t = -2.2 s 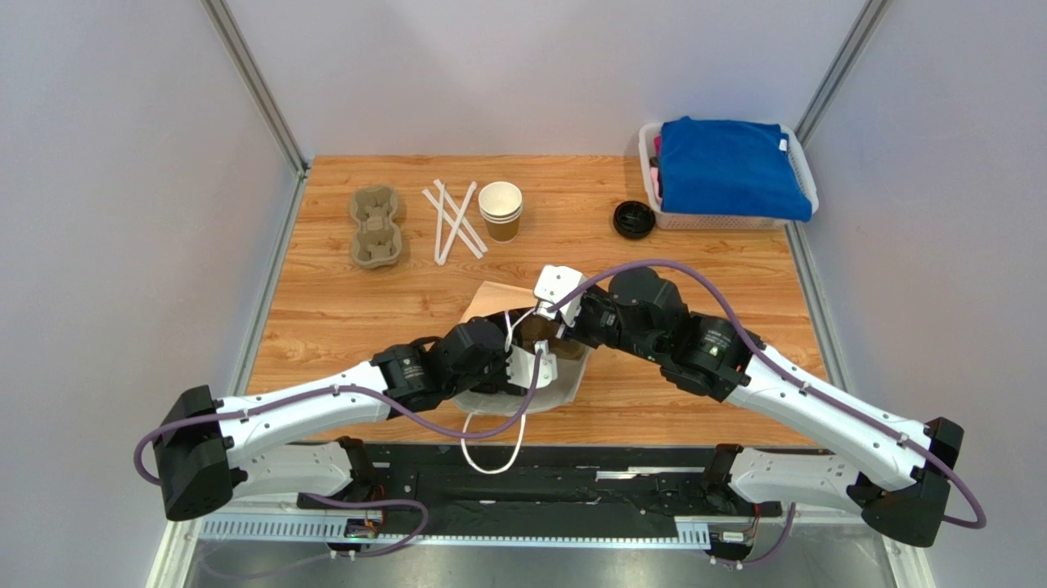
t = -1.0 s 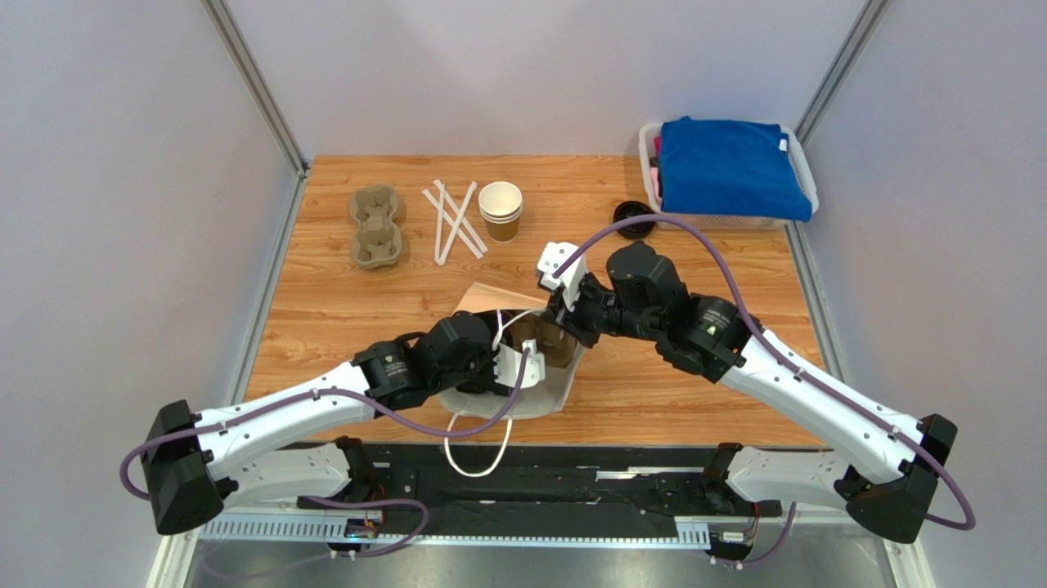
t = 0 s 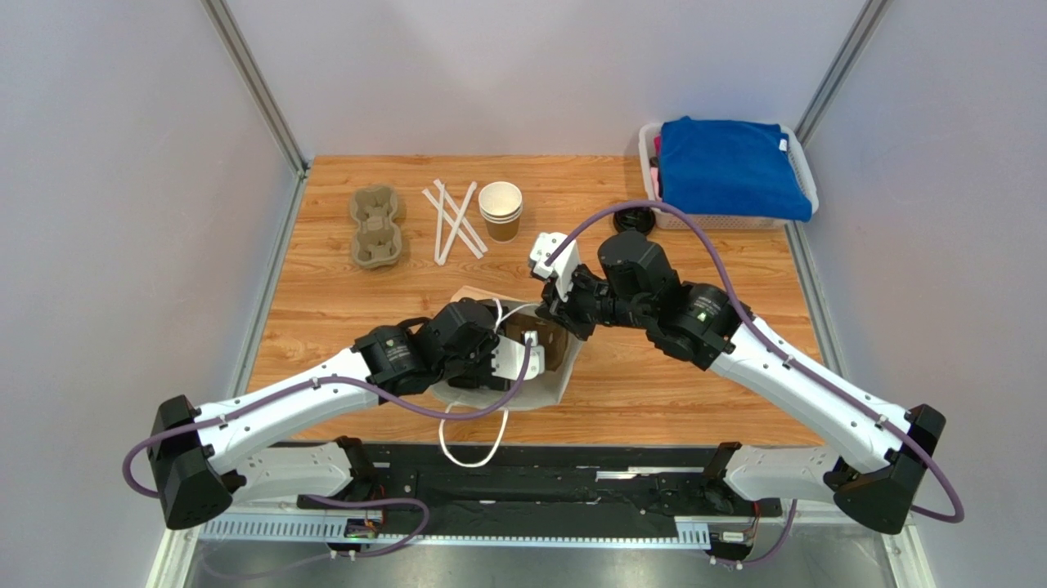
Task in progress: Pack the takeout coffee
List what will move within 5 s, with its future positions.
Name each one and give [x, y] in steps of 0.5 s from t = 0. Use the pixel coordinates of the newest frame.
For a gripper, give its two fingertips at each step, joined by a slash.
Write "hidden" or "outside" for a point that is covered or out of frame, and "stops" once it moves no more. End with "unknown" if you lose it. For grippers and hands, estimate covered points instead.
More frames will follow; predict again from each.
brown paper bag: [507, 350] [507, 348] [508, 349] [509, 350] [512, 351] [514, 350] [516, 348] [518, 346] [521, 348] [529, 335] [537, 319]
robot's left gripper: [479, 317]/[480, 359] [476, 312]/[478, 353] [479, 320]/[479, 361] [485, 323]/[483, 365] [487, 324]/[485, 365] [495, 324]/[491, 365] [491, 313]/[490, 356] [490, 317]/[489, 358] [494, 318]/[492, 359] [504, 307]/[503, 348] [512, 299]/[510, 337]
robot's right gripper: [538, 311]/[538, 311] [536, 307]/[536, 307] [536, 309]/[536, 309] [535, 312]/[535, 312] [539, 315]/[539, 315] [540, 315]/[540, 315] [541, 310]/[541, 310] [544, 302]/[544, 302] [545, 309]/[545, 309] [552, 290]/[552, 290] [557, 268]/[557, 268]

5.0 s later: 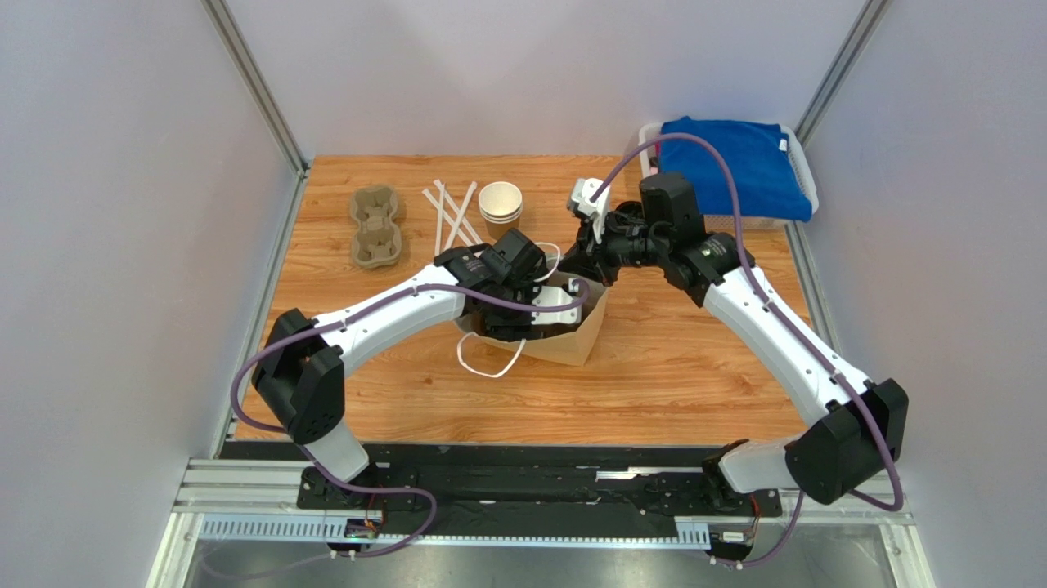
brown paper bag: [538, 317] [543, 310] [546, 308] [544, 304] [540, 305] [537, 308] [534, 312] [539, 313] [546, 306] [551, 311] [559, 327]
coffee cup with black lid: hidden hidden hidden hidden hidden hidden hidden hidden [525, 310] [530, 317] [535, 335]
robot's left gripper: [513, 299]/[510, 337] [518, 297]/[515, 334] [522, 297]/[519, 333] [519, 287]/[518, 329] [513, 282]/[512, 325] [512, 283]/[512, 326] [512, 273]/[514, 319] [507, 265]/[515, 313] [496, 232]/[518, 278] [437, 169]/[473, 186] [444, 212]/[472, 222]
robot's right gripper: [557, 267]/[557, 267] [561, 256]/[561, 256] [564, 251]/[564, 251] [563, 249]/[563, 249] [562, 246]/[562, 246] [564, 251]/[564, 251] [564, 252]/[564, 252] [562, 254]/[562, 254] [567, 254]/[567, 254] [573, 266]/[573, 266] [581, 279]/[581, 279]

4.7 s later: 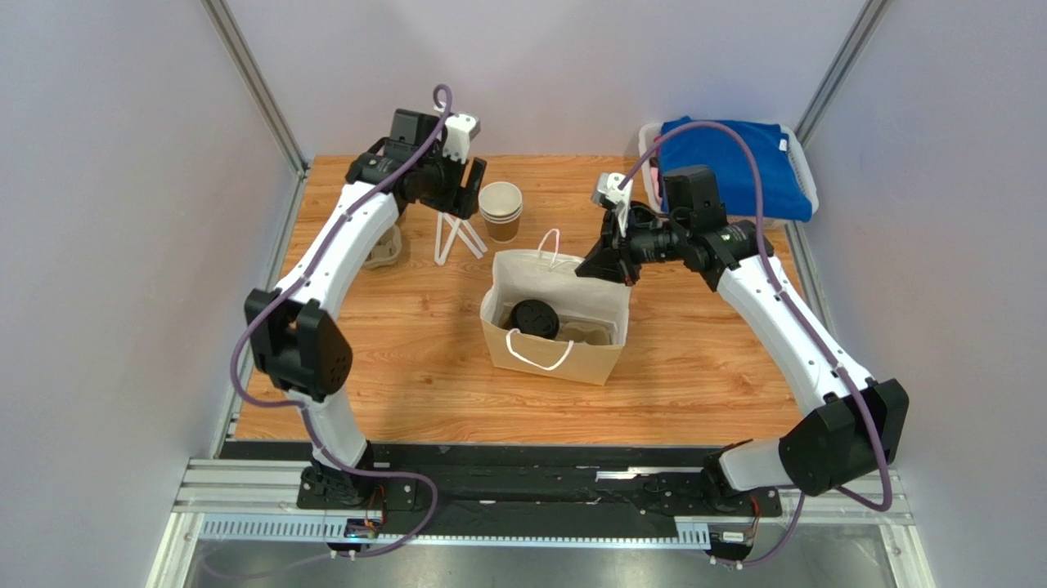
brown paper bag: [556, 317] [561, 335] [567, 354] [569, 351] [569, 340] [569, 334] [568, 330] stops
coffee cup with black lid: [533, 325] [537, 343] [540, 353] [543, 351] [543, 345] [543, 341] stops
cardboard cup carrier: [560, 335] [563, 351] [566, 363] [569, 361] [569, 355] [569, 352] [566, 351] hidden hidden hidden hidden
white wrapped straw: [458, 224] [458, 224] [458, 224] [458, 224] [458, 224] [458, 224] [459, 225] [461, 228] [463, 196] [465, 126] [490, 96]
robot's left gripper: [445, 195]/[476, 207] [445, 214]/[473, 223] [450, 226]/[477, 234] [446, 226]/[472, 234] [450, 222]/[470, 229] [448, 229]/[462, 233] [448, 238]/[459, 242] [454, 246]/[454, 246] [453, 219]/[453, 219] [458, 178]/[458, 178] [503, 157]/[503, 157]
robot's right gripper: [577, 271]/[577, 271] [581, 293]/[581, 293] [584, 323]/[584, 323] [581, 322]/[581, 322] [577, 308]/[577, 308] [578, 295]/[578, 295] [575, 284]/[575, 284] [569, 286]/[576, 263] [568, 276]/[586, 232] [582, 198]/[618, 152] [550, 102]/[585, 67]

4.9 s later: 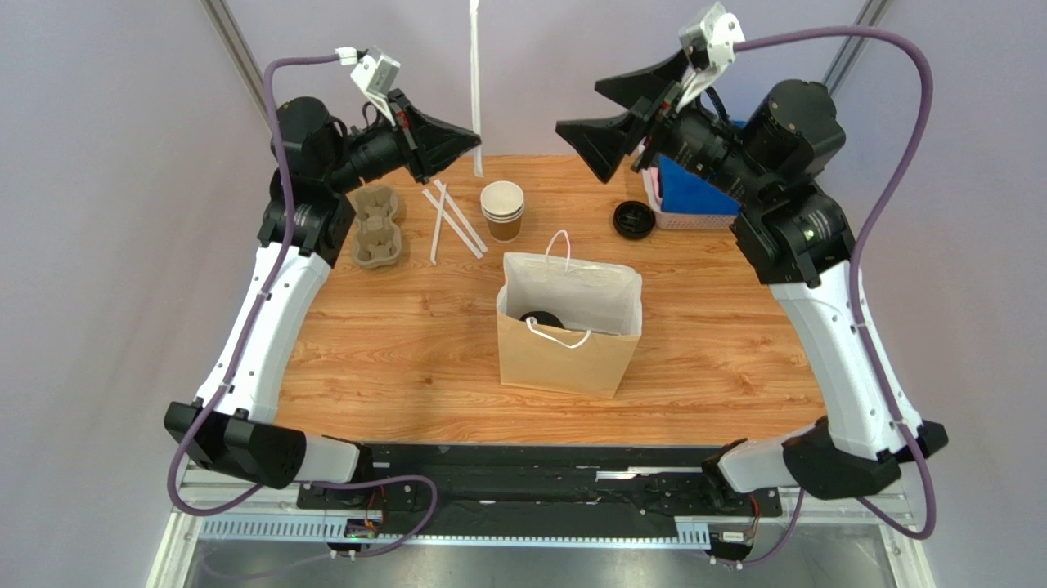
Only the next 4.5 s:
white wrapped straw: [476, 82] [534, 142] [524, 149] [525, 149] [563, 238] [584, 300] [576, 304] hidden hidden hidden
robot's left gripper: [481, 137]/[481, 137] [531, 195]/[531, 195] [529, 202]/[529, 202] [505, 200]/[523, 234] [433, 195]/[460, 209] [433, 203]/[460, 213] [430, 213]/[459, 220] [423, 213]/[456, 218] [420, 227]/[453, 236] [378, 289]/[419, 301]
robot's right gripper: [561, 122]/[599, 83] [533, 99]/[557, 73] [518, 107]/[524, 100] [515, 112]/[515, 112] [560, 193]/[560, 192] [557, 286]/[557, 286] [554, 299]/[556, 292] [563, 274]/[589, 227] [655, 246]/[701, 228] [678, 298]/[728, 290]

